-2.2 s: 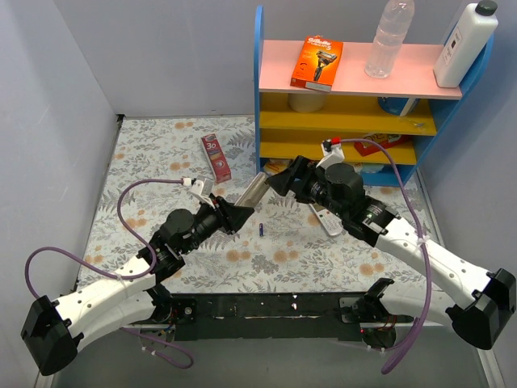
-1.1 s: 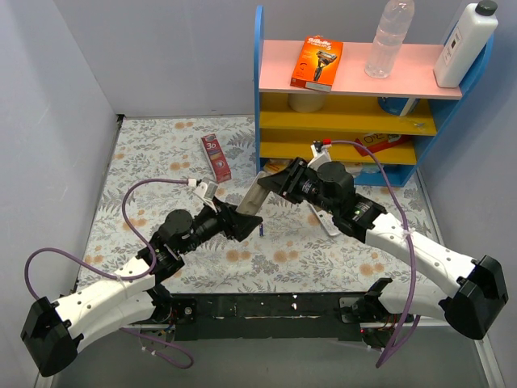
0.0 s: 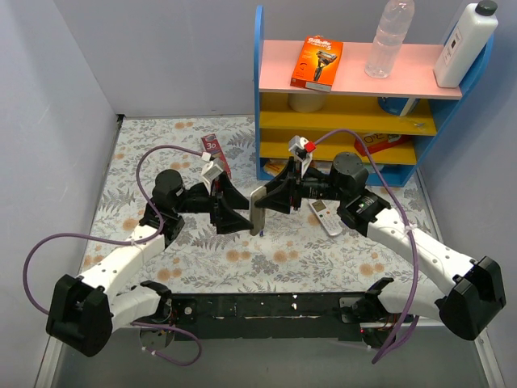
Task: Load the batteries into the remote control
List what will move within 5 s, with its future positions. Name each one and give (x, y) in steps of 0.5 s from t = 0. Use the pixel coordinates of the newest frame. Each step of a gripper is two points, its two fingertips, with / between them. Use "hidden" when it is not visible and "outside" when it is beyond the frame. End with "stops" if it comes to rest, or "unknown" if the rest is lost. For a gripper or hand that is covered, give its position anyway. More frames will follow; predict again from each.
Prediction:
grey remote control: (257, 211) (257, 206) (257, 201) (258, 196) (256, 198) (256, 200) (257, 202) (259, 204) (260, 204) (259, 207) (257, 210)
robot's left gripper: (254, 207)/(254, 225) (261, 215)/(259, 229) (256, 208)/(261, 223) (262, 206)/(266, 212) (260, 205)/(264, 209) (258, 217)/(262, 219) (260, 217)/(263, 221) (261, 218)/(265, 221) (261, 218)/(265, 221) (262, 219)/(265, 222) (259, 223)/(262, 225)
robot's right gripper: (256, 200)/(258, 191) (253, 204)/(254, 194) (255, 193)/(258, 184) (254, 188)/(259, 180) (254, 186)/(261, 178) (264, 202)/(275, 172) (265, 211)/(267, 185) (262, 208)/(263, 192) (263, 206)/(265, 191) (263, 205)/(265, 190) (262, 206)/(263, 196)

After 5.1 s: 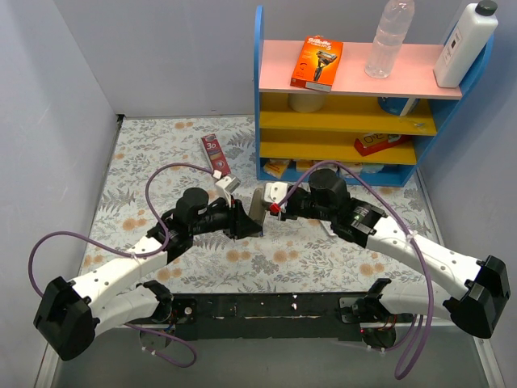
grey remote control: (256, 211) (257, 225) (257, 214) (256, 214) (256, 212) (255, 214) (253, 215) (251, 216) (249, 221) (250, 214) (250, 210)
robot's left gripper: (258, 224)/(262, 227) (255, 237)/(259, 239) (256, 226)/(260, 228) (255, 227)/(259, 229) (255, 225)/(260, 227) (254, 228)/(259, 230) (253, 228)/(258, 230) (251, 229)/(255, 231) (247, 235)/(252, 236) (247, 227)/(252, 228) (248, 224)/(253, 225)
robot's right gripper: (262, 205)/(263, 199) (264, 214)/(264, 214) (267, 236)/(267, 236) (266, 226)/(274, 206) (260, 220)/(266, 199) (258, 218)/(263, 198) (257, 218)/(262, 202) (253, 219)/(257, 202) (253, 214)/(254, 211) (249, 227)/(249, 225) (254, 223)/(259, 202)

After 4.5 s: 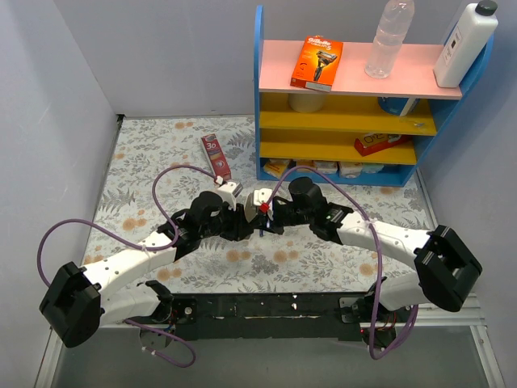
grey remote control: (250, 214) (250, 210) (250, 211) (249, 212) (248, 213) (245, 215) (243, 222) (243, 223) (246, 214) (247, 212) (247, 210)
robot's left gripper: (247, 227)/(252, 229) (248, 223)/(253, 225) (248, 225)/(253, 226) (248, 225)/(253, 227) (247, 225)/(252, 227) (246, 226)/(251, 228) (240, 236)/(245, 237) (239, 236)/(245, 237) (243, 227)/(248, 228) stops
robot's right gripper: (249, 227)/(249, 225) (254, 225)/(258, 205) (252, 217)/(258, 196) (250, 214)/(255, 195) (250, 213)/(254, 198) (248, 216)/(251, 199) (246, 219)/(247, 212) (246, 222)/(246, 219) (249, 230)/(250, 219) (252, 216)/(257, 197) (250, 215)/(255, 196)

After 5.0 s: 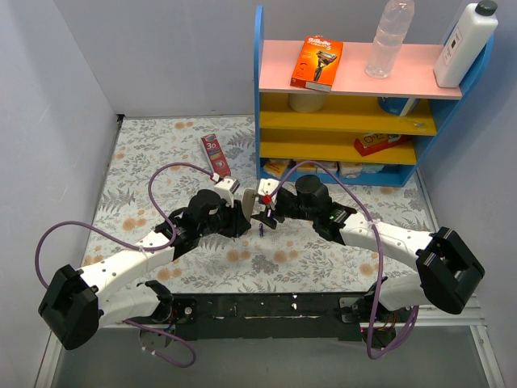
grey remote control: (247, 210) (247, 210) (246, 212) (246, 207) (247, 205) (257, 223) (266, 240) (274, 255) stops
robot's left gripper: (245, 223)/(250, 225) (245, 223)/(250, 225) (245, 225)/(250, 226) (247, 220)/(252, 222) (245, 216)/(255, 220) (224, 217)/(244, 225) (196, 212)/(222, 212) (200, 213)/(227, 214) (212, 218)/(238, 223) (226, 227)/(249, 235) (223, 226)/(246, 229)
robot's right gripper: (250, 215)/(255, 196) (250, 214)/(255, 195) (248, 204)/(263, 192) (240, 199)/(258, 194) (241, 208)/(249, 205) (258, 222)/(262, 209) (273, 266)/(269, 254) (277, 266)/(276, 245) (290, 273)/(298, 254) (287, 242)/(301, 228) (275, 231)/(297, 224)

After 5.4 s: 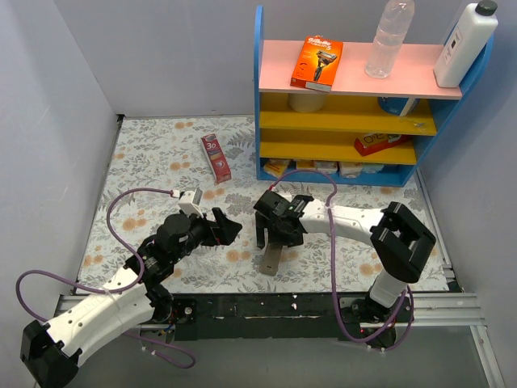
grey remote control: (272, 254) (271, 254) (269, 241) (264, 235) (260, 230) (255, 227) (250, 225) (246, 223) stops
robot's left gripper: (217, 223)/(241, 224) (219, 224)/(242, 225) (234, 223)/(253, 222) (248, 220)/(262, 217) (257, 214)/(260, 213) (241, 210)/(245, 208) (246, 207)/(249, 206) (248, 207)/(251, 206) (249, 207)/(252, 205) (249, 206)/(252, 204) (247, 201)/(250, 199)
robot's right gripper: (262, 246)/(287, 245) (267, 251)/(280, 251) (262, 238)/(274, 233) (253, 233)/(263, 225) (250, 227)/(260, 219) (248, 223)/(262, 199) (257, 235)/(259, 213) (254, 239)/(254, 219) (252, 241)/(252, 221) (251, 237)/(250, 223) (251, 230)/(251, 221)

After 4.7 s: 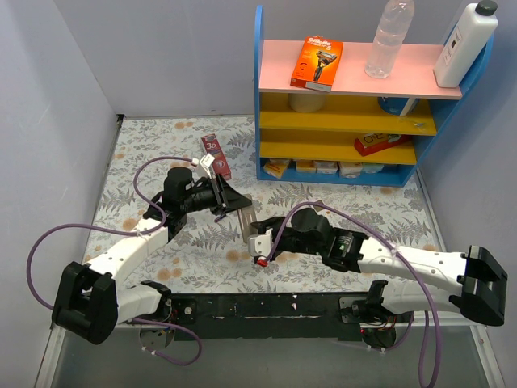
grey remote control: (246, 219) (243, 221) (240, 224) (241, 223) (242, 222) (242, 223) (241, 224) (240, 224) (240, 223) (239, 226) (238, 230)
robot's left gripper: (249, 204)/(252, 202) (244, 201)/(248, 200) (241, 208)/(245, 207) (242, 207)/(246, 206) (244, 207)/(248, 206) (243, 209)/(247, 209) (242, 210)/(246, 209) (242, 210)/(246, 209) (239, 206)/(243, 205) (236, 213)/(241, 212) (237, 215)/(242, 215)

